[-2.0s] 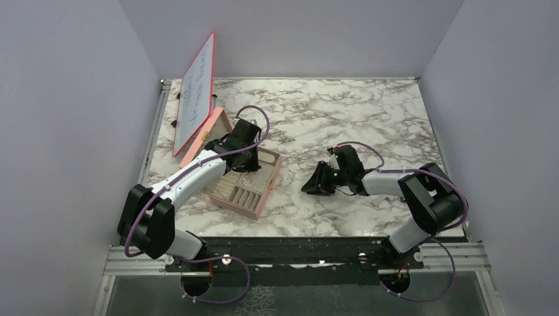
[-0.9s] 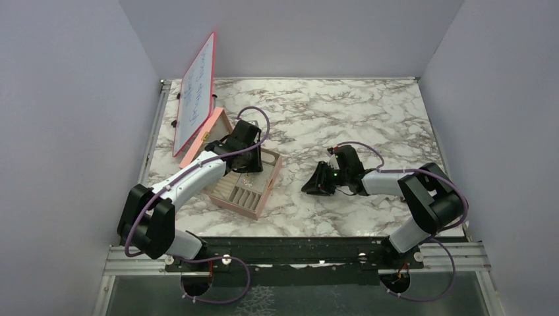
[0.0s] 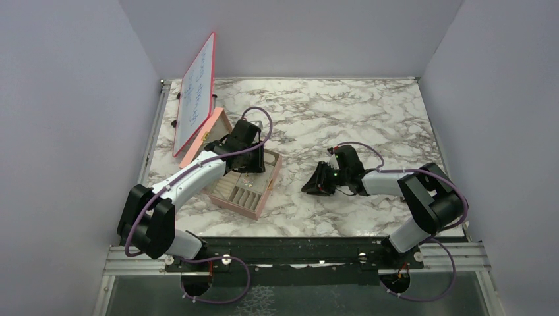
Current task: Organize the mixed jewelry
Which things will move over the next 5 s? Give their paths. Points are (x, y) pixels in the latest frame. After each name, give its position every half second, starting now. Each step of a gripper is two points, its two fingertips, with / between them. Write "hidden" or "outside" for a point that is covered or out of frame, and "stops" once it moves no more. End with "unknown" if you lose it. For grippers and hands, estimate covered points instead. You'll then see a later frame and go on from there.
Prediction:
small gold ring: hidden hidden hidden hidden hidden hidden hidden hidden hidden (313, 131) (304, 124)
robot's left gripper: (259, 170)/(265, 170) (261, 171)/(267, 171) (261, 162)/(273, 162) (264, 145)/(283, 147) (267, 151)/(285, 154) (266, 156)/(284, 158) (267, 156)/(285, 159) (267, 157)/(285, 159) (271, 156)/(287, 156) (285, 144)/(296, 138) (288, 120)/(288, 114)
robot's right gripper: (302, 189)/(306, 192) (302, 189)/(306, 192) (309, 173)/(314, 175) (349, 164)/(356, 167) (353, 173)/(359, 176) (354, 173)/(357, 174) (354, 173)/(358, 174) (355, 172)/(356, 172) (345, 161)/(345, 161) (316, 130)/(316, 130) (305, 112)/(305, 112)

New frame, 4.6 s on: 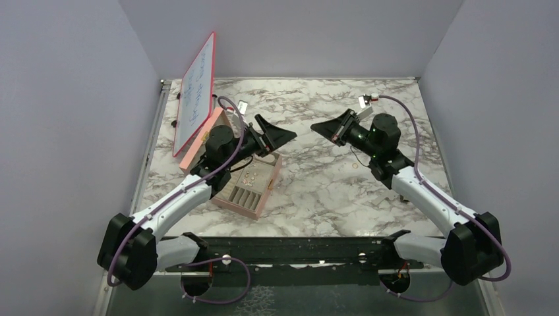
small gold ring: (310, 128) (302, 123) (295, 119) (293, 120) (294, 121) (288, 124) (290, 127) (290, 127) (288, 124) (286, 120) hidden
robot's left gripper: (286, 140)/(295, 133) (289, 116)/(287, 111) (289, 119)/(285, 117) (293, 123)/(291, 122) (292, 122)/(292, 122) (285, 124)/(285, 124) (289, 127)/(289, 127) (290, 127)/(290, 127) (289, 126)/(289, 126) (283, 129)/(284, 129) (234, 124)/(250, 125)
robot's right gripper: (313, 126)/(313, 126) (302, 113)/(302, 113) (298, 117)/(298, 117) (294, 119)/(294, 119) (298, 121)/(292, 121) (299, 128)/(294, 127) (292, 127)/(291, 127) (291, 127)/(291, 127) (290, 125)/(290, 125) (289, 122)/(289, 122) (269, 127)/(270, 127)

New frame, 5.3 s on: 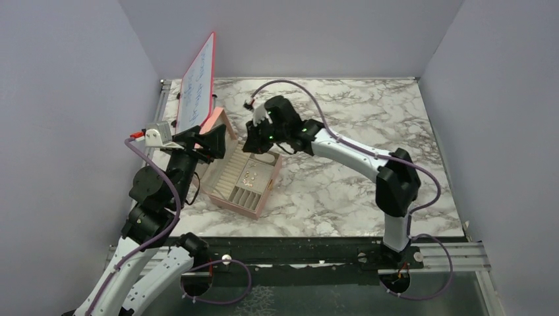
robot's left gripper: (201, 125)/(224, 124) (188, 134)/(213, 130) (181, 136)/(206, 131) (181, 137)/(206, 131) (181, 137)/(206, 132) (182, 137)/(207, 132) (182, 138)/(207, 132) (182, 138)/(207, 132) (184, 138)/(209, 132) (203, 137)/(229, 136) (233, 142)/(258, 146)
robot's right gripper: (245, 149)/(245, 149) (239, 156)/(240, 155) (240, 156)/(240, 155) (243, 158)/(243, 157) (241, 161)/(242, 160) (241, 161)/(241, 160) (238, 162)/(241, 157) (238, 159)/(240, 157) (238, 152)/(244, 146) (294, 134)/(303, 133) (349, 158)/(358, 160)

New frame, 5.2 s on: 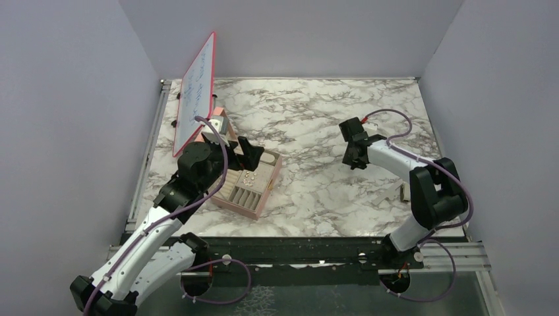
small gold ring: hidden hidden hidden hidden hidden (300, 119) (298, 119) (295, 119) (294, 119) (289, 122) (286, 121)
robot's left gripper: (239, 142)/(263, 147) (246, 146)/(268, 151) (253, 149)/(274, 153) (269, 154)/(286, 153) (281, 145)/(291, 137) (294, 124)/(292, 117) (294, 118)/(290, 116) (295, 119)/(294, 118) (294, 119)/(294, 119) (285, 122)/(285, 122) (282, 122)/(282, 122)
robot's right gripper: (351, 162)/(357, 165) (352, 163)/(356, 164) (353, 163)/(353, 163) (346, 156)/(346, 156) (321, 128)/(321, 128) (307, 113)/(307, 113) (301, 117)/(301, 117) (297, 118)/(297, 118) (297, 118)/(297, 118) (303, 124)/(299, 124) (290, 126)/(291, 124)

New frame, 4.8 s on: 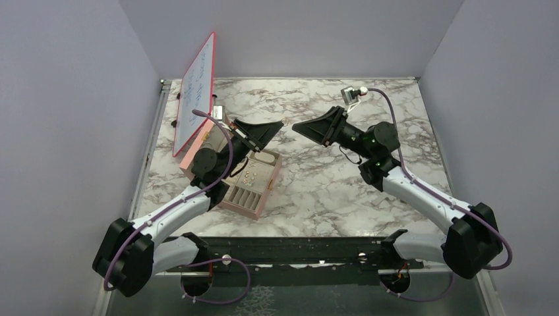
robot's left gripper: (282, 121)/(282, 121) (282, 122)/(282, 122) (282, 122)/(282, 122) (279, 126)/(280, 125) (241, 135)/(254, 131) (184, 129)/(206, 123) (176, 133)/(201, 126) stops
robot's right gripper: (294, 126)/(293, 125) (288, 122)/(291, 121) (285, 121)/(286, 121) (286, 118)/(286, 118) (265, 138)/(265, 138) (236, 161)/(236, 161) stops

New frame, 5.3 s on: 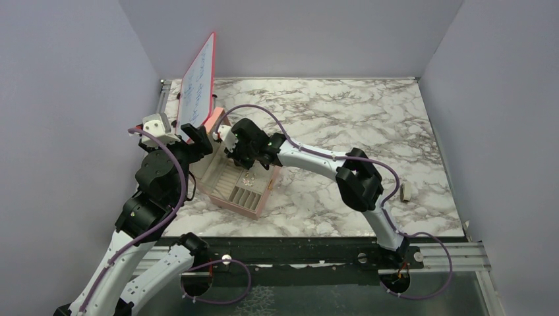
robot's left gripper: (178, 133)/(203, 126) (178, 134)/(204, 127) (179, 134)/(204, 127) (178, 135)/(206, 126) (201, 142)/(230, 139) (204, 120)/(233, 118) (194, 128)/(221, 125) (196, 133)/(219, 131) (206, 133)/(225, 133) (213, 133)/(230, 134) (225, 136)/(239, 137)
robot's right gripper: (236, 164)/(236, 164) (236, 164)/(237, 164) (235, 167)/(238, 162) (235, 160)/(241, 152) (273, 151)/(285, 147) (296, 164)/(308, 165) (297, 165)/(309, 165) (293, 170)/(305, 170) (291, 169)/(303, 169) (290, 169)/(302, 169) (286, 167)/(297, 167)

